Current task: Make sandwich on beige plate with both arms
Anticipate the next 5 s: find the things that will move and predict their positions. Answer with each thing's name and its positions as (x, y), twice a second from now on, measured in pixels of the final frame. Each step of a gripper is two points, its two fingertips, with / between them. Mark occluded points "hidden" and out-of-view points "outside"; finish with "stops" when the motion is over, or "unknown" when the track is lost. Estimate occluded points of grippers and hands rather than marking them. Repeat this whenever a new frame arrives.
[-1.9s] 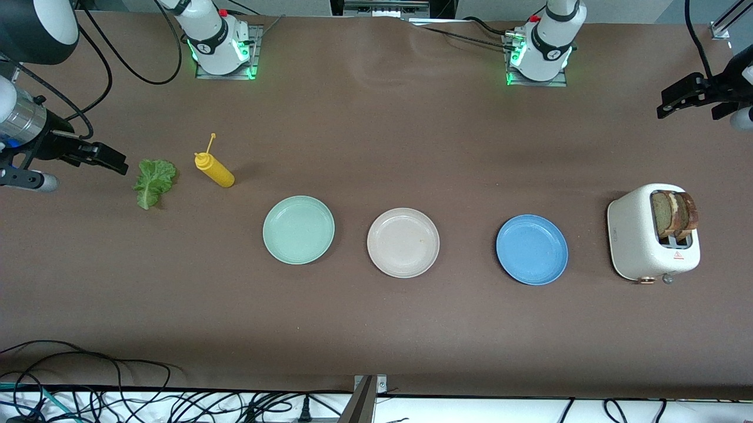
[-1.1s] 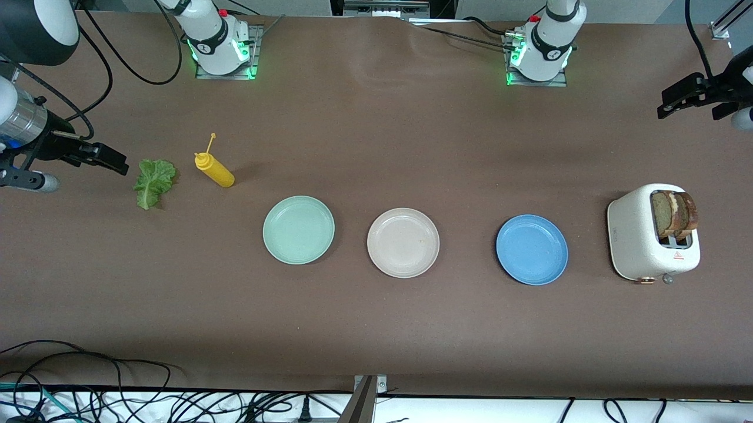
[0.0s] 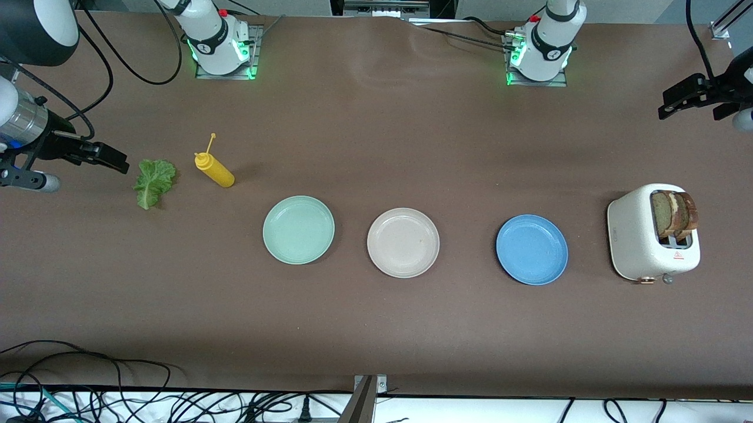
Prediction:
robot's left gripper: (662, 114)/(713, 115) (662, 114)/(713, 115) (664, 113)/(715, 114) (666, 111)/(718, 112) (665, 103)/(716, 104) (680, 102)/(732, 100) stops

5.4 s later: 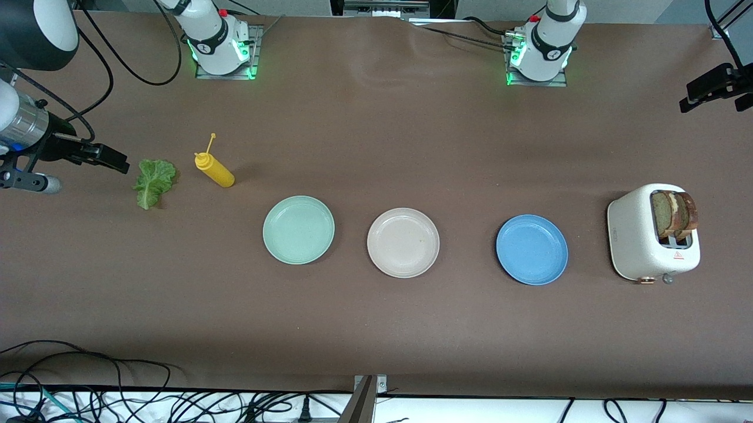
robot's left gripper: (683, 107)/(735, 106) (684, 111)/(736, 109) (685, 111)/(737, 110) (684, 112)/(736, 110) (674, 112)/(724, 113) (665, 109)/(714, 110) (653, 146)/(694, 143) (660, 149)/(701, 145) (662, 182)/(702, 180) (643, 199)/(682, 198) (641, 201)/(678, 201)

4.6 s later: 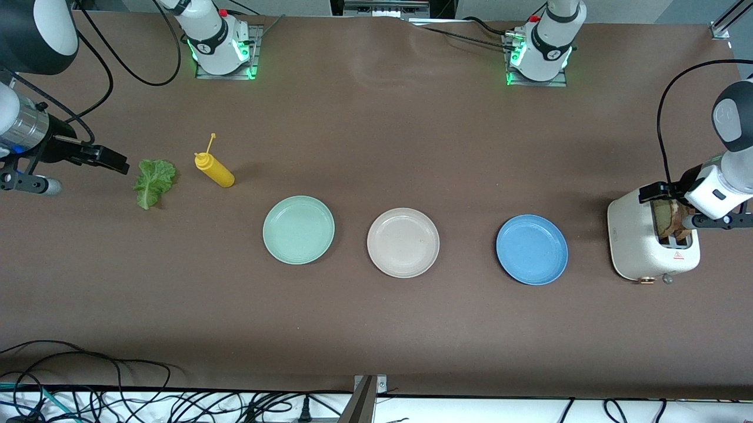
bread slice: (661, 216) (661, 216) (661, 216) (665, 213) (682, 198) (633, 191) (517, 201) (442, 217) (415, 229) (394, 234) (397, 239)
robot's left gripper: (642, 199)/(681, 199) (641, 202)/(678, 201) (643, 202)/(669, 203) (667, 198)/(672, 199) (691, 177)/(695, 177) (644, 170)/(648, 171) (522, 183)/(524, 184) (444, 203)/(446, 204) (421, 213)/(424, 214) (402, 219)/(404, 220) (403, 226)/(405, 226)

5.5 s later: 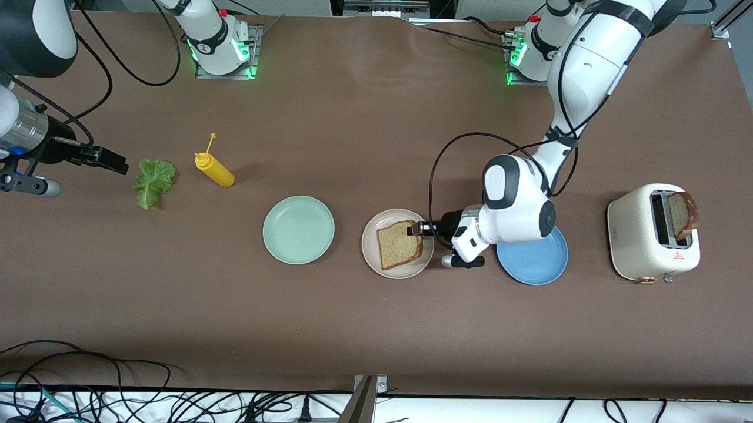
green lettuce leaf: (154, 182) (154, 182) (154, 182) (154, 182) (154, 182) (154, 182) (152, 183) (149, 183) (149, 187) (153, 199) (157, 210)
robot's left gripper: (408, 231)/(412, 231) (423, 242)/(443, 241) (451, 258)/(472, 255) (538, 228)/(559, 225) (631, 170)/(665, 170) (685, 109)/(734, 110) (647, 101)/(697, 107) (642, 107)/(694, 112) (649, 113)/(699, 116) (669, 131)/(714, 132) (659, 129)/(703, 132)
robot's right gripper: (83, 162)/(124, 170) (83, 161)/(124, 170) (87, 163)/(127, 172) (97, 176)/(134, 181) (98, 177)/(131, 178) (117, 181)/(148, 177) (129, 182)/(157, 174) (137, 182)/(156, 176) (144, 180)/(147, 179) (123, 187)/(127, 186) (133, 201)/(136, 200)

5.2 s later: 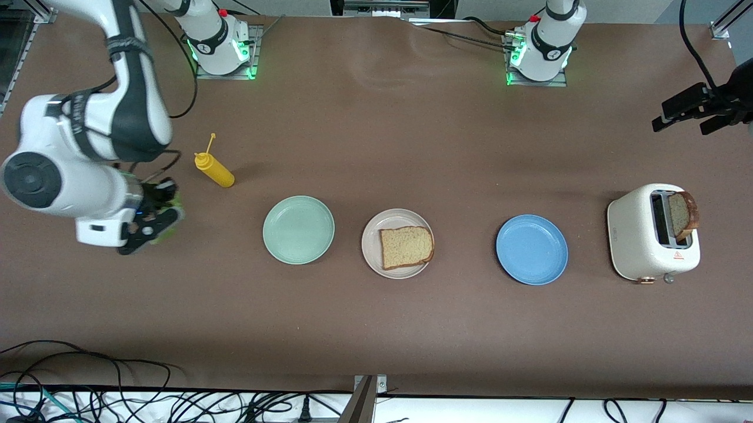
green lettuce leaf: (159, 214) (277, 218) (361, 226) (387, 231) (401, 233) (405, 232) stops
robot's right gripper: (164, 205)/(167, 203) (268, 204)/(270, 201) (354, 221)/(355, 219) (389, 229)/(390, 227) (393, 237)/(394, 235) (400, 232)/(401, 230) (397, 238)/(404, 222) (394, 241)/(404, 216) (377, 247)/(391, 220) (281, 242)/(312, 217) (184, 211)/(225, 197)

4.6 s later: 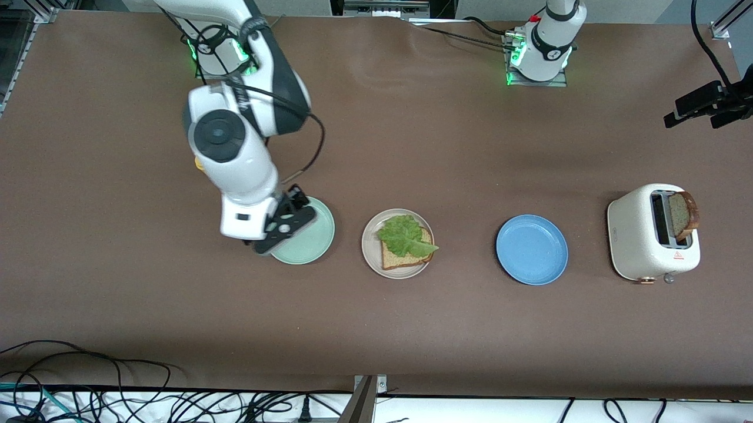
robot's left gripper: (667, 122)/(711, 123) (668, 122)/(711, 123) (665, 122)/(708, 123) (654, 121)/(698, 124) (651, 121)/(696, 124) (644, 120)/(688, 124) (648, 120)/(692, 124) stops
robot's right gripper: (263, 239)/(297, 216) (167, 207)/(208, 195) (107, 179)/(146, 171) (96, 169)/(126, 154) (137, 168)/(155, 142) (161, 173)/(176, 144) (183, 179)/(195, 151) (193, 186)/(204, 157) (212, 190)/(220, 162) (219, 186)/(225, 158) (228, 179)/(231, 166)

